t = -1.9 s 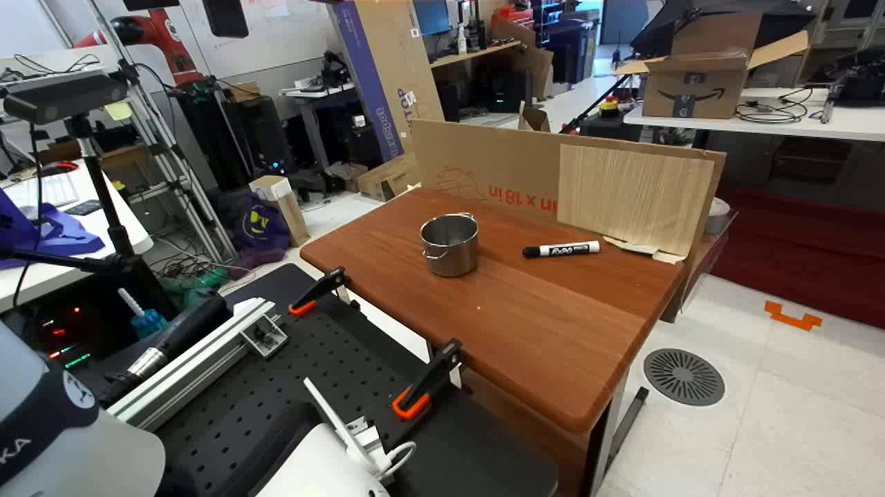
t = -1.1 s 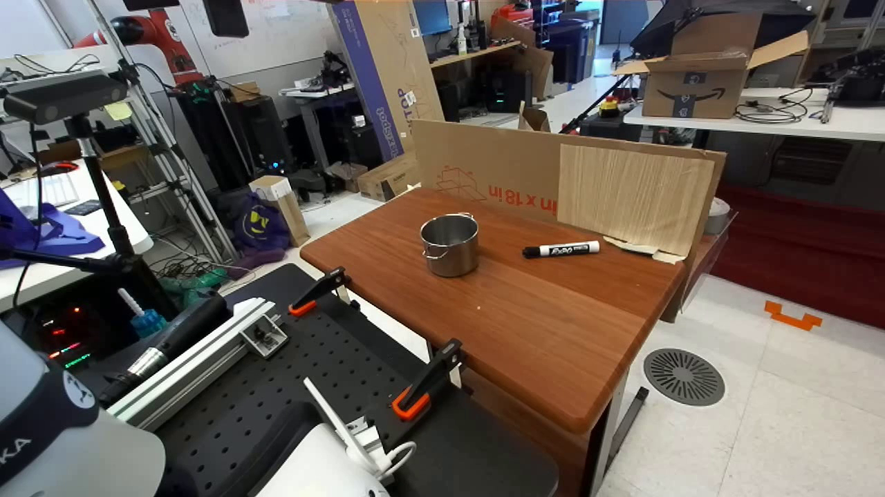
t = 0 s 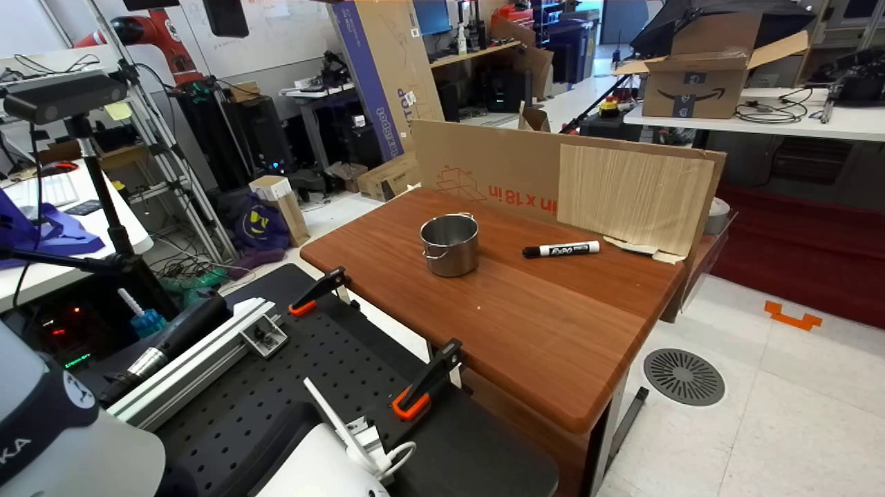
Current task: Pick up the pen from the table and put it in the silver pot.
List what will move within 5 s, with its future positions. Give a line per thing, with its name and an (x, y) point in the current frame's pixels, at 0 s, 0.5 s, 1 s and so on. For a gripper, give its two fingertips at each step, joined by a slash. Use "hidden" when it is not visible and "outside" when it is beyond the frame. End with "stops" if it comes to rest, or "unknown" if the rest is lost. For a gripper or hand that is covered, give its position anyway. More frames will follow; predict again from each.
gripper: outside/(235, 34) outside/(235, 34) outside/(235, 34) outside/(235, 34) outside/(235, 34) (332, 13)/(252, 36) (397, 56)/(339, 40) (469, 68)/(432, 39) (519, 102)/(493, 71) (546, 141)/(529, 111) (572, 188)/(559, 159)

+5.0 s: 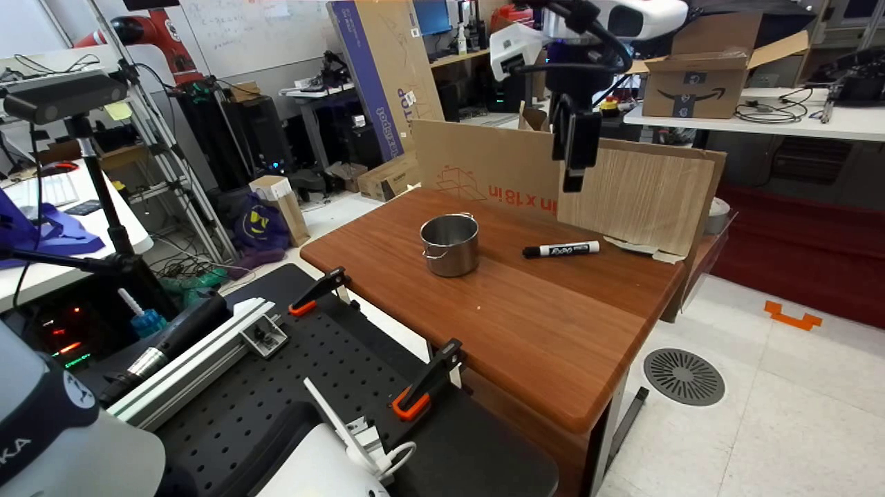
white marker pen with black cap: (561, 250) (561, 250) (561, 250) (561, 250) (561, 250) (561, 250) (560, 251) (560, 244) (561, 219) (546, 211) (534, 211)
gripper: (572, 188)/(559, 159) (576, 221)/(564, 195) (580, 232)/(568, 207) (580, 253)/(567, 227) (591, 262)/(576, 237) (591, 259)/(583, 247) (591, 255)/(587, 249) (589, 247)/(584, 241) (595, 214)/(589, 208) (579, 203)/(573, 196) (566, 203)/(559, 196)

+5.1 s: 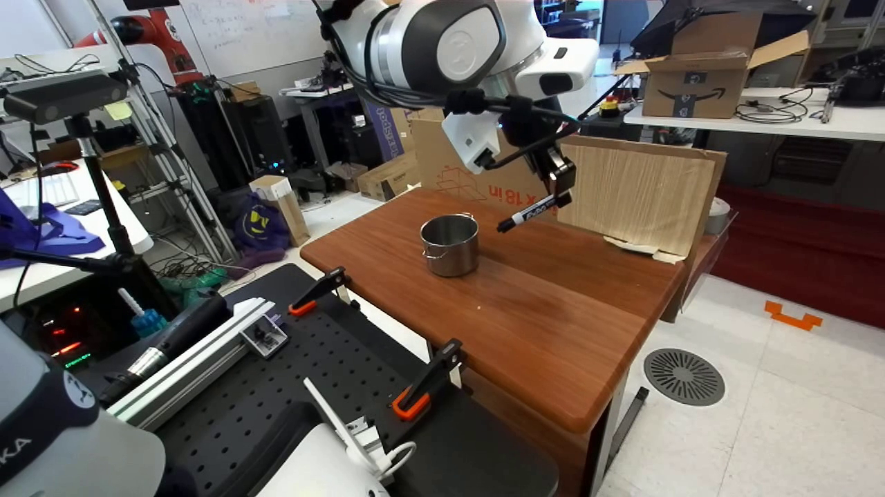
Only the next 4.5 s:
white marker pen with black cap: (532, 211) (517, 213) (501, 213) (486, 214) (472, 216) (468, 219) (464, 230) (462, 233) stops
gripper: (563, 203)/(557, 197) (546, 202)/(540, 196) (539, 195)/(533, 190) (515, 202)/(509, 197) (498, 205)/(492, 200) (493, 208)/(486, 203) (490, 214)/(484, 210) (495, 216)/(476, 204) (500, 213)/(472, 195) (509, 179)/(477, 161)

